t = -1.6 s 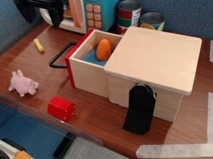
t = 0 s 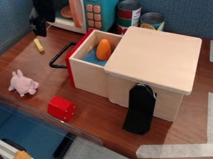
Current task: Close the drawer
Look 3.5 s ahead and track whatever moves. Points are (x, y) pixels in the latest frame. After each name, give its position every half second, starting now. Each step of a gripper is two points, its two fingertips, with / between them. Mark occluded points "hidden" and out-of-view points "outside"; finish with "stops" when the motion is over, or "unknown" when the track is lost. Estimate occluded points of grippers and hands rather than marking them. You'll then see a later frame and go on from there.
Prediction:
wooden drawer with red front: (94, 63) (94, 63) (94, 63) (101, 65) (112, 68) (127, 72) (133, 74) (133, 74)
black robot gripper: (41, 36)/(51, 22) (44, 51)/(56, 38) (47, 59)/(61, 47) (54, 66)/(68, 53) (65, 72)/(78, 58) (77, 74)/(89, 60) (85, 71)/(96, 58) (73, 54)/(80, 41)

